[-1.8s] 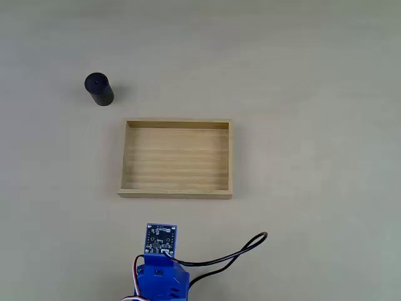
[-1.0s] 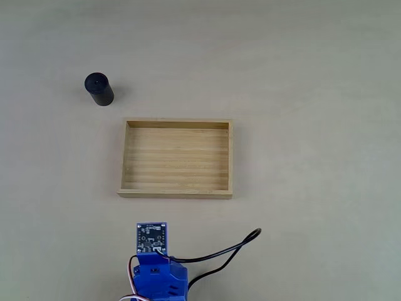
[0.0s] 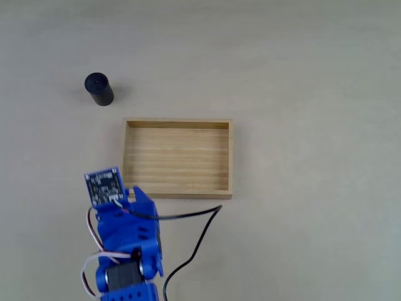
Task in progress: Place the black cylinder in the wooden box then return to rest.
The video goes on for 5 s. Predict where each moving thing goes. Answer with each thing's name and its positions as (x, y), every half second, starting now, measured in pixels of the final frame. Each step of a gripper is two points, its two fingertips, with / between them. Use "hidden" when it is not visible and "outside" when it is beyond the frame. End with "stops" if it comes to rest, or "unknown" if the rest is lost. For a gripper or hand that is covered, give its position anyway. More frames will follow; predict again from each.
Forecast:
blue robot gripper: (126, 189)/(135, 186) (105, 144)/(125, 139) (91, 114)/(117, 107) (88, 97)/(114, 90) (88, 93)/(113, 85) (88, 93)/(114, 85) (91, 91)/(118, 82) (92, 89)/(118, 81) (92, 88)/(115, 80) (92, 86)/(113, 79) (92, 86)/(112, 78)

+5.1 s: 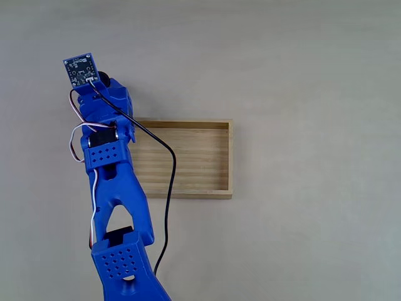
black cylinder: (101, 88) (101, 90) (102, 88) (139, 109) (164, 135) (167, 137) (169, 142) (170, 147) stops
blue robot gripper: (92, 86)/(112, 78) (92, 88)/(112, 82) (93, 87)/(114, 81) (130, 107)/(152, 103) (154, 130)/(177, 130) (157, 132)/(180, 132) (159, 137)/(183, 137) (160, 141)/(183, 141) (161, 142)/(184, 142) (161, 143)/(184, 143) (156, 144)/(184, 143)

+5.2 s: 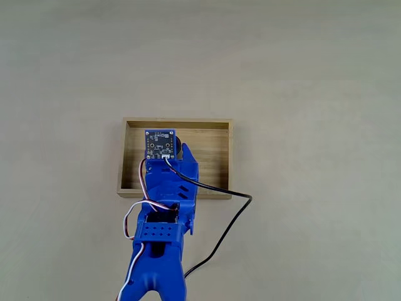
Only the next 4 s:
blue robot gripper: (153, 144)/(184, 143) (150, 144)/(184, 143) (148, 135)/(182, 132) (152, 153)/(175, 152) (158, 174)/(170, 174) (170, 206)/(174, 206) (173, 232)/(177, 233) (169, 247)/(174, 247) (168, 256)/(172, 256)

